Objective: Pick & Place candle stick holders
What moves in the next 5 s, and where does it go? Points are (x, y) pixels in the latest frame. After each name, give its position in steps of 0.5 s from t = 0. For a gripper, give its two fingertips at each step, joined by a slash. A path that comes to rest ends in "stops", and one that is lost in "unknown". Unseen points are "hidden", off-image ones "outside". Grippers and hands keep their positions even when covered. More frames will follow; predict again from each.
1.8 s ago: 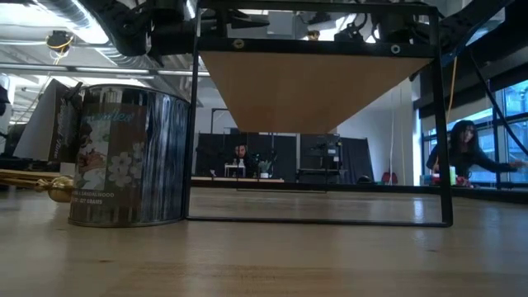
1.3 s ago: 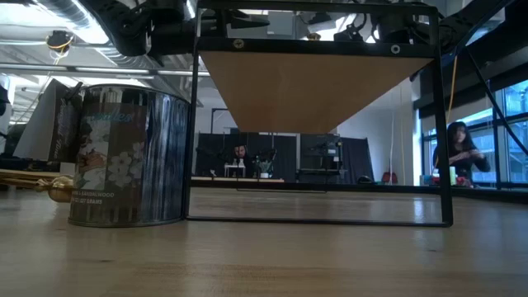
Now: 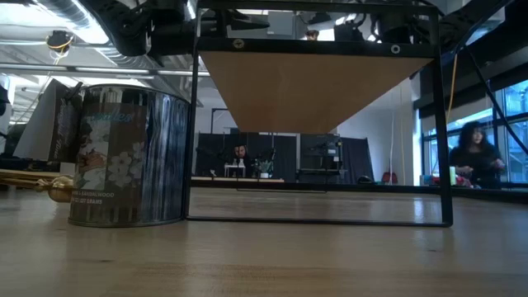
robot's left gripper: (268, 43)/(268, 25) (268, 43)/(268, 25) (271, 38)/(270, 20) (277, 23)/(275, 2) outside outside outside (122, 74)/(123, 57) (127, 128)/(134, 123) (133, 126)/(131, 121) (134, 126)/(130, 118)
robot's right gripper: (298, 70)/(301, 78) (307, 68)/(311, 78) (334, 56)/(336, 68) outside/(356, 17) outside outside outside outside outside outside outside

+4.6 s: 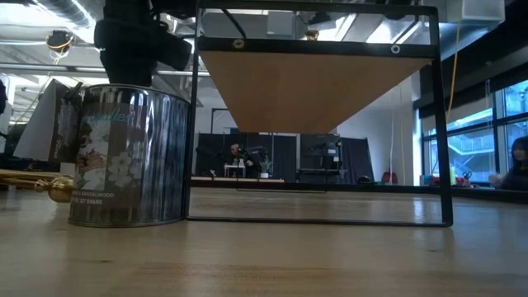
robot's left gripper: (131, 126)/(130, 120) (132, 126)/(126, 115) (137, 125)/(126, 113) (142, 126)/(141, 125) (136, 133)/(148, 127) (136, 141)/(144, 137) (137, 137)/(146, 133) (152, 123)/(164, 114) (144, 135)/(152, 134) (142, 137)/(148, 138) (122, 157)/(125, 163)

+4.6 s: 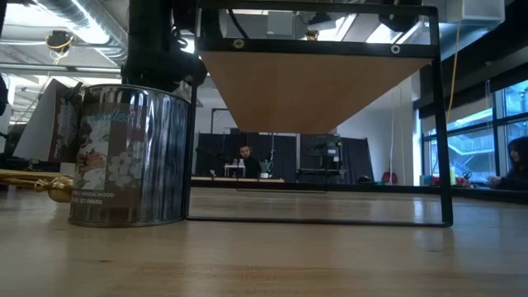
clear glass candle holder: (176, 113) (176, 113) (176, 113) (176, 113) (174, 110) (175, 88) (208, 72) (248, 58) (287, 44) (296, 43) (296, 45)
robot's left gripper: (142, 138)/(148, 139) (130, 158)/(133, 163) (136, 160)/(139, 167) (133, 181)/(129, 191) (121, 182)/(117, 187) (142, 130)/(145, 123) (217, 76)/(223, 62) (253, 86)/(259, 76) (249, 94)/(258, 87) stops

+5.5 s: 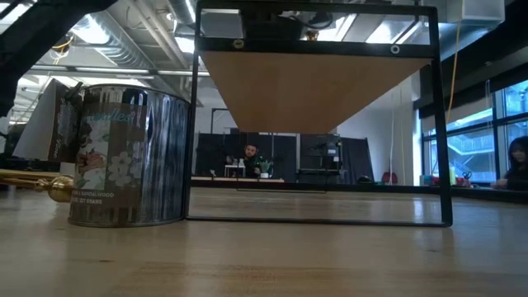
robot's left gripper: (259, 93)/(265, 91) (259, 96)/(267, 89) (256, 93)/(263, 84) (257, 83)/(265, 74) (257, 80)/(266, 70) (259, 79)/(267, 70) (260, 76)/(268, 66) (252, 49)/(262, 31) (238, 38)/(249, 12) (230, 71)/(232, 69) (253, 52)/(253, 51)

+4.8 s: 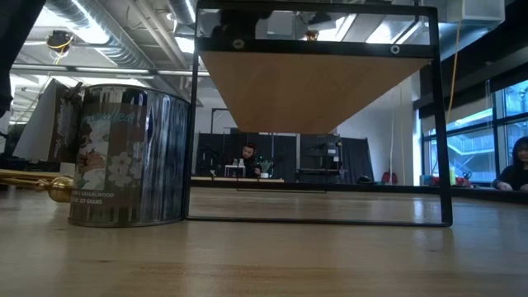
robot's left gripper: (253, 61)/(253, 61) (277, 33)/(277, 33) (276, 59)/(276, 59) (269, 67)/(269, 67) (271, 79)/(271, 79) (267, 83)/(267, 83) (250, 15)/(250, 15) (256, 34)/(256, 34) (271, 78)/(271, 78) (278, 90)/(278, 90) (264, 58)/(264, 58)

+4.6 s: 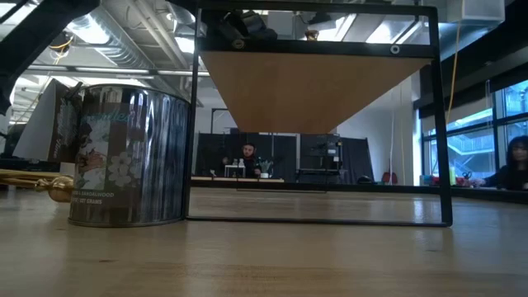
brass candlestick holder: (37, 179) (37, 179) (37, 179) (37, 179) (37, 179) (37, 179) (37, 179) (37, 179) (37, 179) (38, 179) (75, 142)
robot's left gripper: (278, 90)/(278, 90) (261, 41)/(261, 41) outside outside outside outside (43, 115)/(43, 115) (78, 137)/(84, 132) (58, 173)/(70, 168) (43, 193)/(51, 193) (59, 179)/(59, 179)

